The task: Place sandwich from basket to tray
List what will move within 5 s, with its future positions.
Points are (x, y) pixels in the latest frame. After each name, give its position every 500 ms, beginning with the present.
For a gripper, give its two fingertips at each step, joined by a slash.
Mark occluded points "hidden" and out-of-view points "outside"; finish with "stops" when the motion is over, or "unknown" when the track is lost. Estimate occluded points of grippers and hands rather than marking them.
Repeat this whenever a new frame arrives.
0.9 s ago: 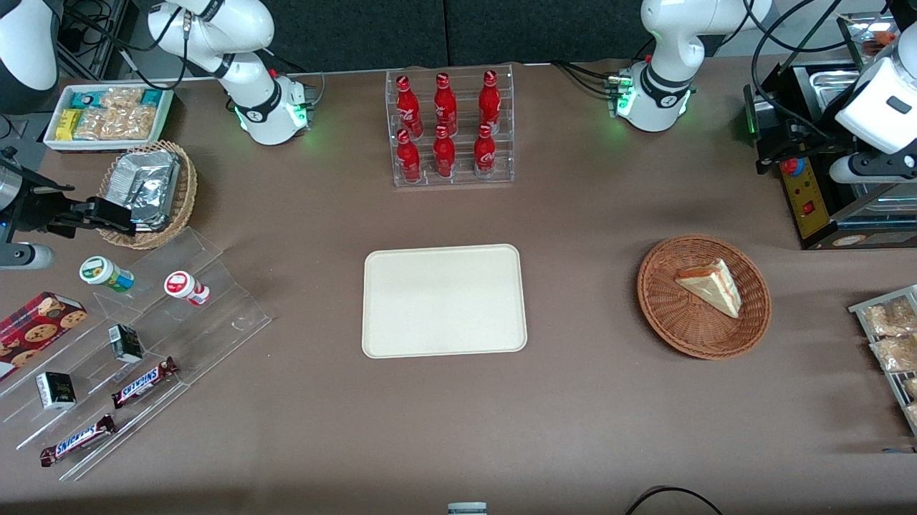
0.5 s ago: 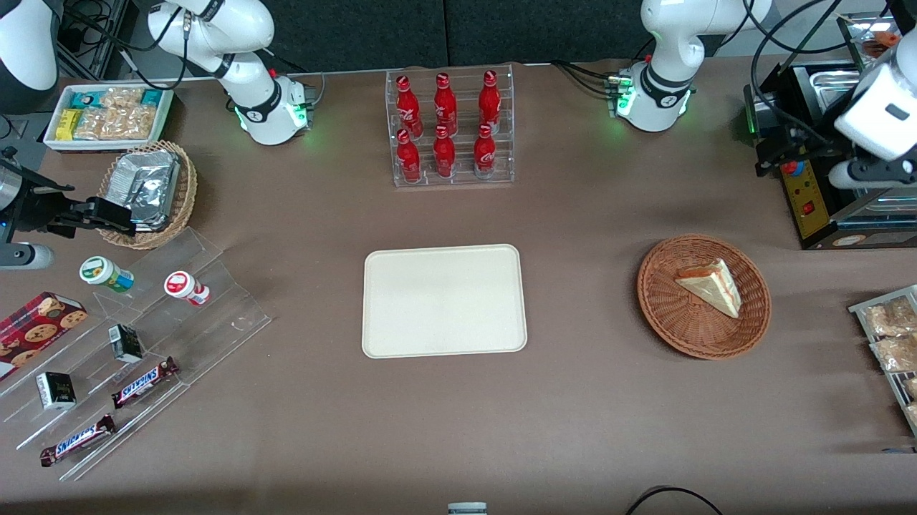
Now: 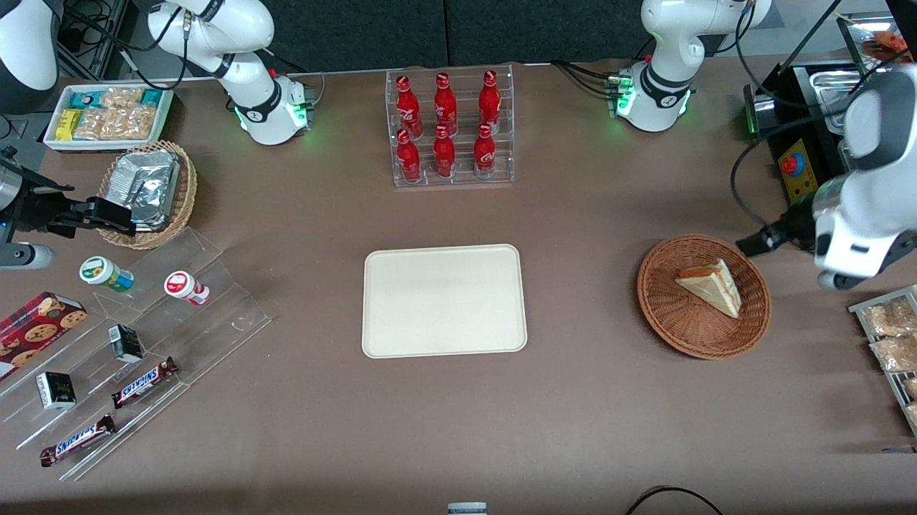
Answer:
triangular sandwich: (711, 286) (711, 286) (711, 286) (711, 286) (705, 285) (647, 272) (558, 270) (479, 280) (442, 282) (445, 289) (448, 296)
gripper: (741, 245)/(783, 220) (727, 275)/(751, 243) (726, 287)/(743, 253) (715, 299)/(729, 267) (703, 291)/(710, 279) (657, 269)/(663, 263) (540, 247)/(548, 242) (474, 257)/(482, 255) (441, 263)/(449, 263) (448, 282)/(455, 282) (450, 290)/(457, 289)

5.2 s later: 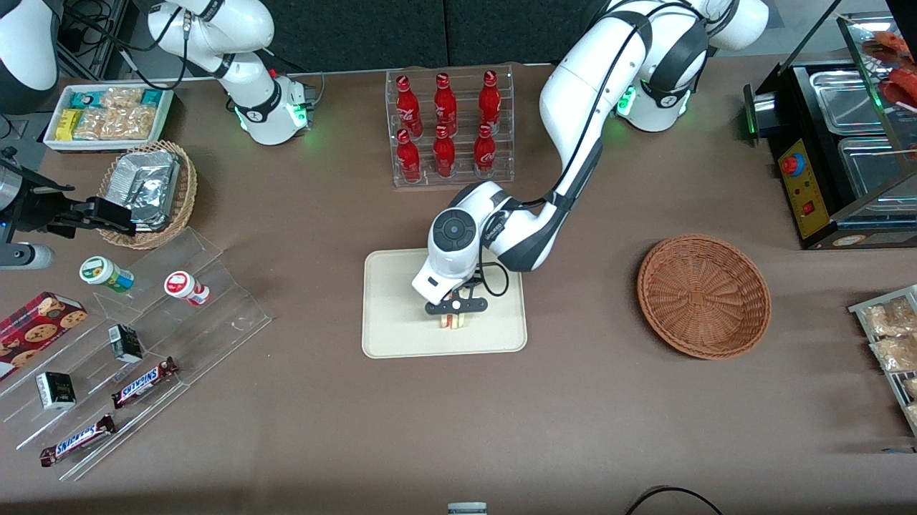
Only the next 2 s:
gripper: (450, 290)/(457, 289) (436, 294)/(466, 291) (488, 275)/(536, 265) (622, 217)/(679, 213) (719, 184)/(776, 185)

